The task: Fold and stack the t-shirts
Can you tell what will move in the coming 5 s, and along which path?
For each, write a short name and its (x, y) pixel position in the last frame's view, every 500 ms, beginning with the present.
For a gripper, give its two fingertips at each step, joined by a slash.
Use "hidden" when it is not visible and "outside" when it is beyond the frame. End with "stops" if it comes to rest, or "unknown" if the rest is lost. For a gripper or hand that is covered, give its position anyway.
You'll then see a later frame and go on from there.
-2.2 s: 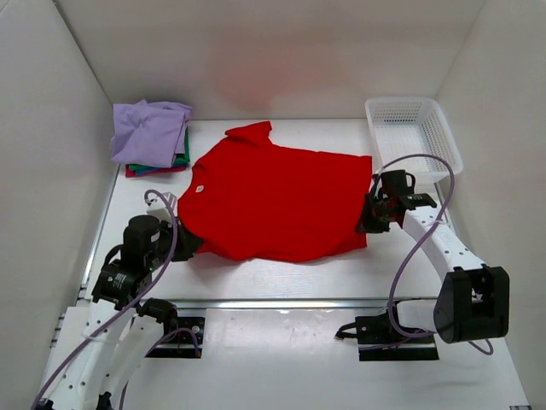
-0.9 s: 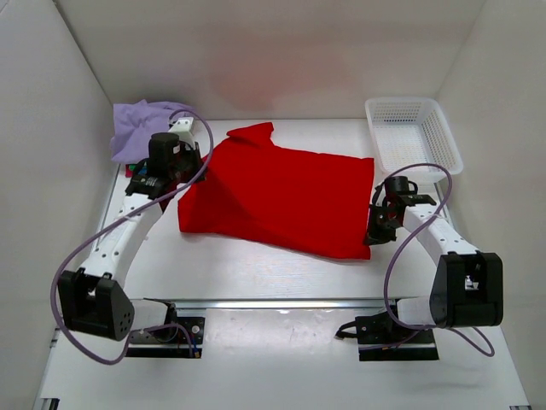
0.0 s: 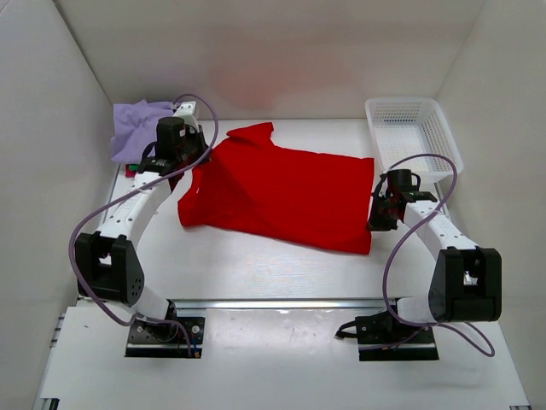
red t-shirt: (276, 190) (276, 190) (276, 190) (276, 190) (276, 190) (277, 190) (278, 190) (278, 190) (277, 196) (274, 208) (272, 220)
robot's left gripper: (208, 149)/(208, 149) (216, 142)/(216, 142) (209, 141)/(227, 141) (183, 188)/(202, 185) (181, 222)/(201, 218) (175, 218)/(194, 213) (178, 213)/(195, 207) (187, 210)/(187, 210) (188, 219)/(189, 219) (193, 247)/(194, 247) (188, 266)/(190, 266)
robot's right gripper: (367, 228)/(367, 228) (366, 226)/(366, 226) (366, 223)/(374, 225) (362, 221)/(374, 224) (355, 241)/(366, 245) (354, 240)/(365, 245) (353, 241)/(365, 245) (353, 244)/(365, 248) (357, 257)/(357, 257) (368, 257)/(368, 257) (367, 267)/(367, 267)

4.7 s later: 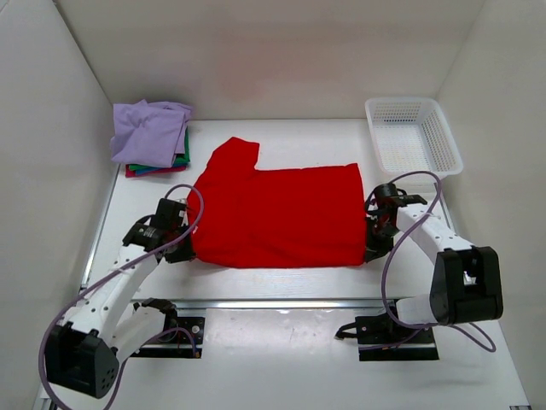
red t-shirt: (273, 213) (272, 225) (270, 227) (270, 227) (270, 227) (270, 227) (270, 227) (270, 227) (270, 227) (270, 224) (273, 230)
robot's left gripper: (190, 257)/(191, 257) (186, 270)/(189, 269) (169, 219)/(188, 214) (201, 147)/(214, 144) (208, 148)/(225, 144) (216, 156)/(228, 153) (227, 158)/(228, 158) (223, 149)/(223, 149) (222, 150)/(222, 150) (217, 138)/(217, 138) (213, 164)/(213, 164)
robot's right gripper: (365, 259)/(365, 259) (369, 277)/(369, 277) (369, 227)/(381, 229) (353, 204)/(362, 206) (349, 200)/(357, 202) (348, 200)/(356, 202) (351, 180)/(361, 183) (348, 174)/(357, 177) (350, 179)/(358, 182) (354, 179)/(354, 179) (354, 182)/(354, 182)

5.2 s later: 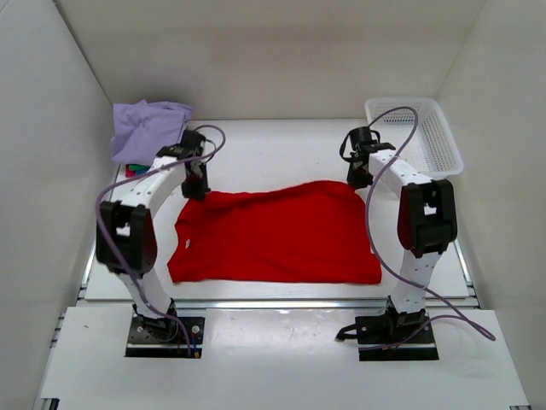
red t-shirt: (275, 235) (274, 239) (274, 242) (274, 245) (274, 247) (274, 248) (274, 249) (274, 249) (274, 249) (274, 248) (277, 239)
robot's left gripper: (202, 199)/(202, 199) (192, 200)/(193, 200) (190, 231)/(190, 231) (190, 243)/(191, 243) (193, 248)/(194, 248) (190, 243)/(190, 243) (191, 264)/(194, 263) (183, 263)/(199, 258) (196, 259)/(210, 255) (199, 263)/(213, 261) (207, 231)/(221, 230)
robot's right gripper: (355, 186)/(355, 186) (362, 198)/(362, 198) (365, 219)/(365, 219) (364, 233)/(364, 233) (364, 240)/(364, 240) (365, 243)/(365, 243) (365, 246)/(375, 249) (363, 233)/(373, 236) (339, 233)/(348, 233) (336, 239)/(344, 238) (329, 253)/(338, 252)

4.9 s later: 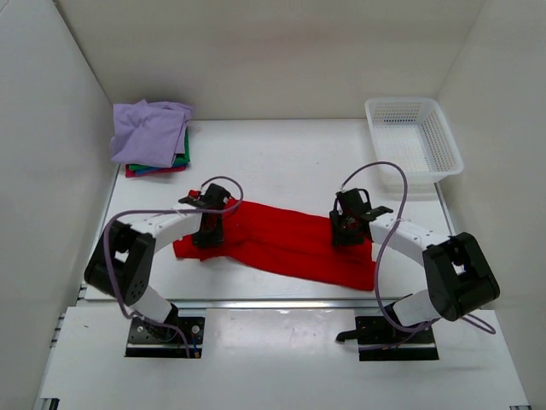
red t-shirt: (276, 241) (278, 233) (279, 225) (272, 224) stops
robot's left gripper: (202, 244)/(216, 243) (230, 191)/(242, 191) (247, 156)/(258, 156) (239, 142)/(251, 140) (214, 122)/(228, 119) (233, 161)/(246, 160) (236, 157)/(245, 156) (247, 157)/(247, 157) (265, 161)/(265, 161) (259, 165)/(267, 165) (248, 158)/(263, 157)
robot's right gripper: (333, 245)/(342, 244) (322, 274)/(330, 273) (282, 278)/(289, 276) (268, 277)/(274, 274) (286, 228)/(294, 225) (301, 232)/(308, 230) (302, 232)/(309, 230) (304, 233)/(311, 231) (306, 233)/(313, 231) (307, 232)/(314, 230) (307, 245)/(314, 243)

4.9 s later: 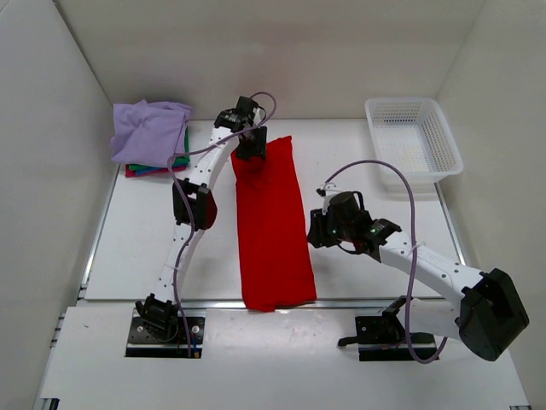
red t-shirt: (272, 225) (273, 225) (268, 219) (265, 214) stops
robot's left gripper: (249, 160)/(265, 159) (240, 169)/(255, 169) (238, 160)/(252, 156) (235, 154)/(250, 152) (197, 229)/(217, 228) (214, 275)/(230, 269) (228, 286)/(245, 281) (243, 290)/(255, 287) (243, 290)/(246, 289) (234, 289)/(246, 287) (240, 283)/(240, 283)
robot's right gripper: (308, 239)/(314, 237) (306, 247)/(313, 245) (304, 241)/(310, 238) (303, 241)/(310, 239) (315, 258)/(322, 257) (309, 278)/(319, 278) (300, 278)/(309, 279) (296, 279)/(302, 279) (288, 279)/(298, 279) (285, 284)/(293, 283) (291, 285)/(291, 285)

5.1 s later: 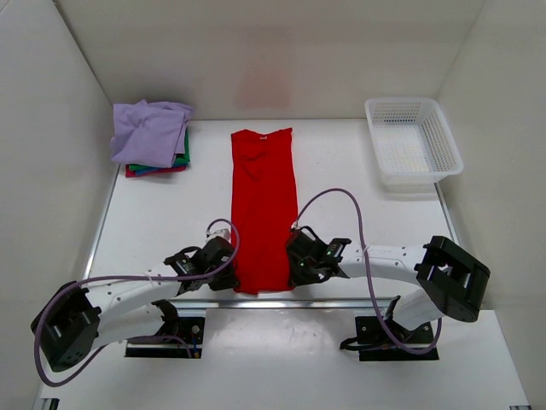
red t-shirt: (264, 213) (264, 227) (264, 217) (264, 209) (264, 207) (264, 203) (264, 201) stops
robot's left gripper: (240, 284)/(240, 284) (232, 305)/(232, 305) (232, 282)/(232, 282) (230, 258)/(230, 258) (234, 238)/(234, 238) (231, 223)/(231, 223) (234, 215)/(234, 215) (227, 199)/(237, 195) (225, 206)/(233, 204) (233, 214)/(237, 213) (237, 198)/(237, 198)
robot's right gripper: (291, 286)/(291, 286) (298, 307)/(298, 307) (301, 288)/(301, 288) (297, 254)/(298, 254) (300, 241)/(300, 241) (293, 220)/(293, 220) (294, 213)/(294, 213) (290, 197)/(299, 197) (295, 199)/(303, 197) (297, 204)/(305, 203) (297, 206)/(305, 204)

